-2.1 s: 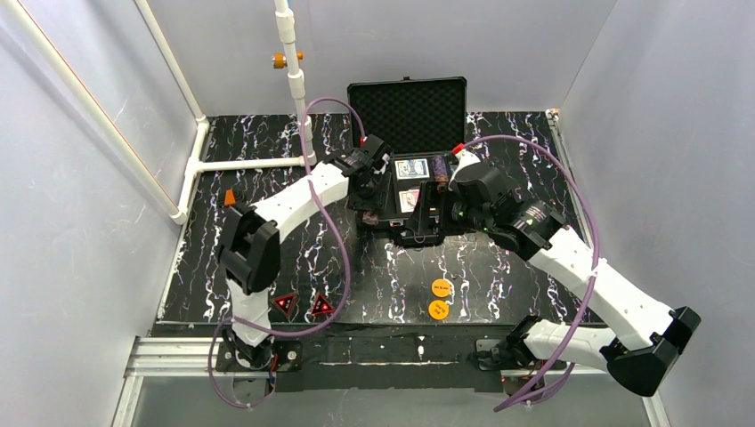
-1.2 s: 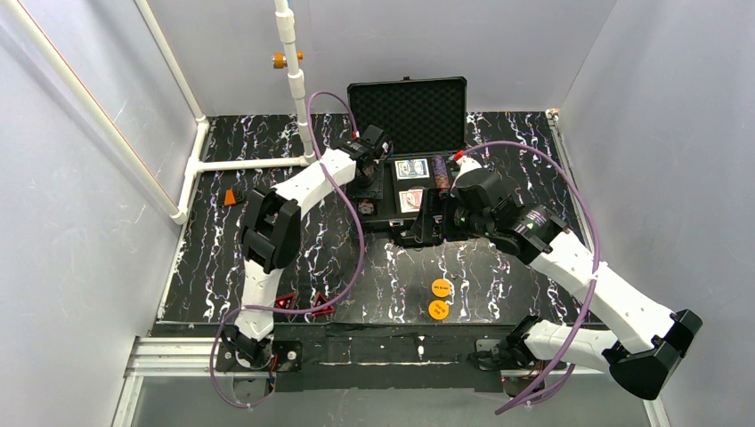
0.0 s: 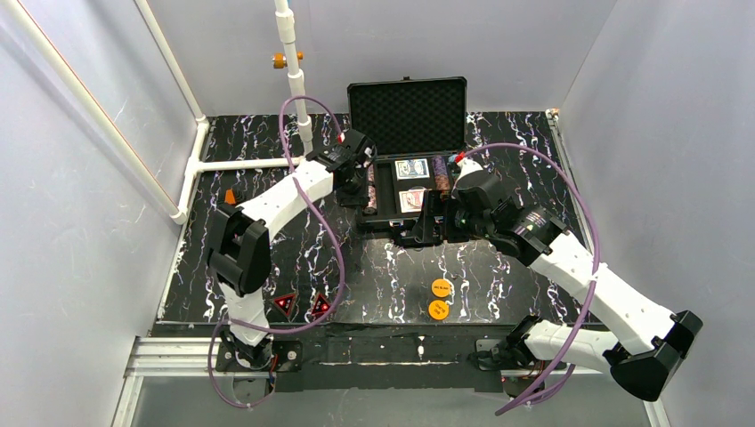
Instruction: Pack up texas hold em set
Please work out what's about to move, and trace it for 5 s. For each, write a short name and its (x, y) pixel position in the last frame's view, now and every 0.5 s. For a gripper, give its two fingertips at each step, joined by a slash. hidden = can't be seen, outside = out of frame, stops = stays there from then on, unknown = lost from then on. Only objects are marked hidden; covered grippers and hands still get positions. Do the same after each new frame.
left gripper: (342, 205)/(362, 206) (352, 213)/(371, 213) (356, 211)/(374, 212) (359, 206)/(376, 207) (355, 199)/(374, 200) (340, 196)/(363, 198) (317, 225)/(340, 227) (296, 251)/(319, 254) (291, 260)/(313, 263) (287, 263)/(310, 267) (285, 263)/(308, 267)
right gripper: (420, 242)/(446, 242) (421, 243)/(447, 243) (421, 243)/(447, 243) (422, 243)/(448, 243) (424, 245)/(450, 245) (425, 245)/(451, 245) (424, 246)/(451, 246) (424, 249)/(451, 249) (427, 267)/(454, 268) (428, 279)/(456, 281) (427, 286)/(454, 288)

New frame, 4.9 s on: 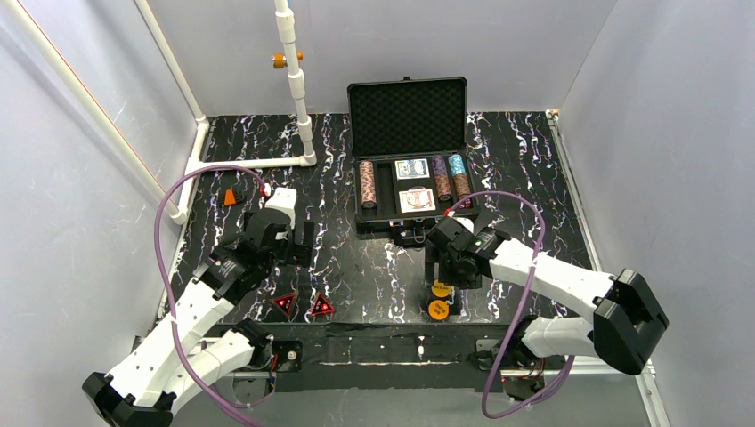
orange blind button: (441, 288) (441, 288) hidden hidden (436, 284) (436, 284) (435, 284) (434, 283) (455, 281) (461, 281) (462, 281)
left gripper: (285, 263)/(308, 267) (285, 263)/(308, 267) (285, 263)/(308, 267) (285, 263)/(308, 266) (283, 263)/(306, 265) (283, 263)/(306, 265) (283, 263)/(306, 266) (284, 264)/(306, 267) (291, 268)/(312, 271) (305, 272)/(325, 275) (300, 276)/(319, 280)

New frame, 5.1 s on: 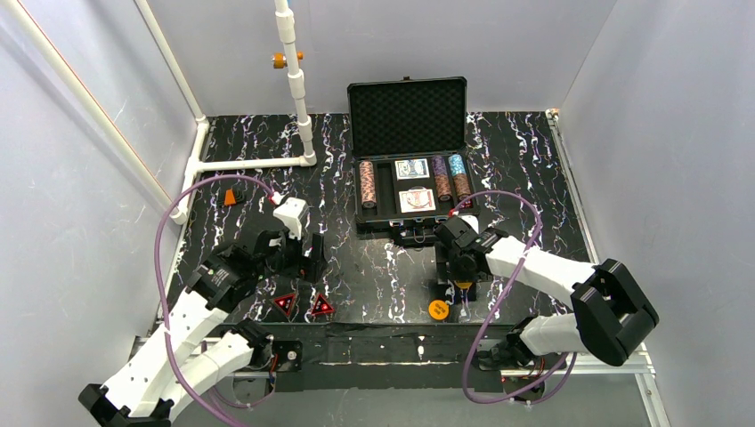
orange blind button: (462, 281) (462, 281) (460, 280) (456, 282) (441, 277) (433, 275) hidden hidden (390, 259) (389, 259) hidden
left gripper: (297, 277)/(317, 281) (293, 277)/(314, 281) (291, 277)/(312, 281) (294, 277)/(315, 281) (324, 269)/(342, 267) (348, 260)/(364, 255) (362, 255)/(380, 247) (372, 256)/(388, 248) (381, 261)/(390, 251) stops
right gripper: (442, 284)/(471, 284) (450, 282)/(473, 282) (451, 281)/(470, 281) (448, 283)/(466, 283) (434, 279)/(451, 279) (419, 274)/(435, 275) (403, 269)/(416, 273) (392, 267)/(404, 271) (388, 268)/(401, 272) stops

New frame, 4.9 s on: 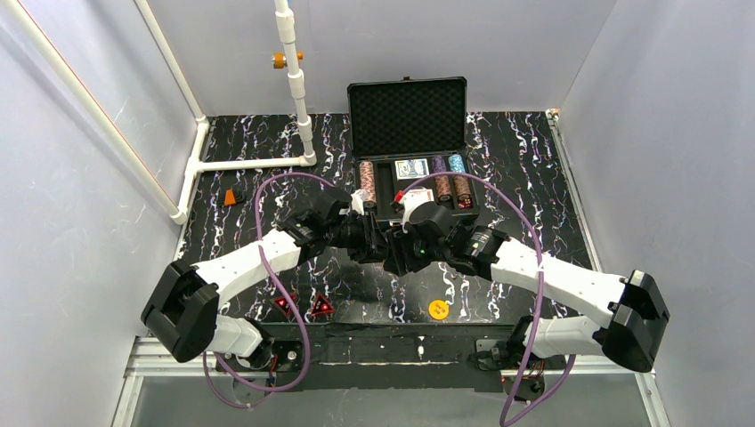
orange blind button: hidden hidden hidden (394, 246) (395, 220) (396, 196) (401, 183) (387, 176) stops
left gripper: (383, 262)/(392, 254) (387, 262)/(392, 257) (387, 261)/(392, 257) (389, 243)/(395, 240) (390, 216)/(397, 214) (391, 192)/(398, 190) (396, 181)/(403, 178) (382, 173)/(389, 171) stops
right gripper: (386, 269)/(399, 274) (386, 269)/(399, 274) (389, 276)/(411, 271) (410, 273)/(433, 268) (428, 276)/(452, 275) (442, 277)/(465, 278) (450, 276)/(472, 278) stops

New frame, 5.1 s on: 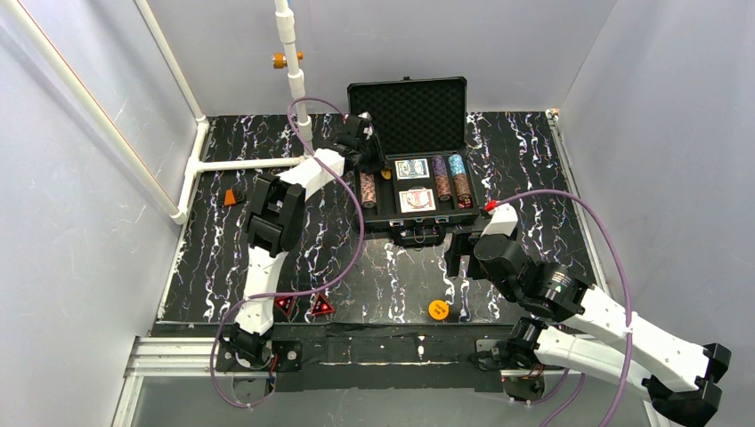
left gripper: (381, 170)/(389, 168) (376, 169)/(393, 164) (366, 167)/(384, 164) (336, 189)/(357, 189) (301, 228)/(323, 229) (284, 255)/(307, 256) (274, 271)/(297, 272) (274, 271)/(297, 272) (274, 271)/(297, 272) (301, 245)/(322, 244) (338, 210)/(354, 206)
right gripper: (451, 276)/(473, 278) (451, 276)/(473, 278) (448, 278)/(471, 280) (441, 281)/(465, 283) (433, 286)/(457, 287) (426, 294)/(452, 295) (423, 302)/(450, 303) (423, 306)/(450, 307) (423, 309)/(449, 310) stops

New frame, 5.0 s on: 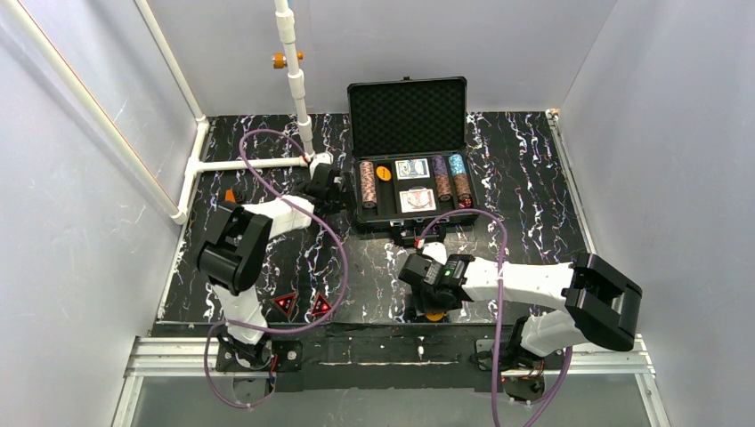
orange blind button: (434, 311) (434, 311) (434, 311) (434, 311) (431, 311) (430, 308) (421, 297) (406, 276) (398, 247) (401, 221) (399, 209)
left gripper: (337, 211)/(354, 206) (346, 198)/(361, 195) (342, 196)/(359, 193) (323, 192)/(344, 191) (313, 207)/(335, 206) (313, 216)/(336, 216) (313, 231)/(336, 230) (297, 255)/(320, 254) (283, 275)/(304, 273) stops
right gripper: (422, 313)/(446, 313) (422, 313)/(446, 313) (422, 313)/(446, 313) (422, 313)/(444, 312) (421, 312)/(442, 311) (419, 309)/(440, 308) (411, 300)/(431, 298) (397, 279)/(416, 277) (388, 249)/(407, 247) (393, 220)/(410, 219) (390, 208)/(407, 206)

